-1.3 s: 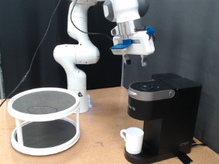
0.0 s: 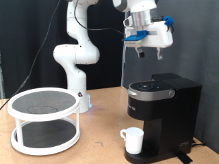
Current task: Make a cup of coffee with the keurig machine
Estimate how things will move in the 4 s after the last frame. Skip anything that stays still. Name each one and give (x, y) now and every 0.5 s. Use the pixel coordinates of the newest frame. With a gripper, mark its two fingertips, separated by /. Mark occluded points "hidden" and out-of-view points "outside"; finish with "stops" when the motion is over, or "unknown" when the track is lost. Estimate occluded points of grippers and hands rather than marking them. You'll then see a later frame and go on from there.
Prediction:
gripper: (144, 57)/(157, 59) (145, 57)/(160, 59) (144, 62)/(157, 65) (144, 70)/(149, 72) (143, 77)/(143, 77) (143, 84)/(143, 84) (143, 86)/(143, 86) (142, 85)/(142, 85) (148, 85)/(148, 85)

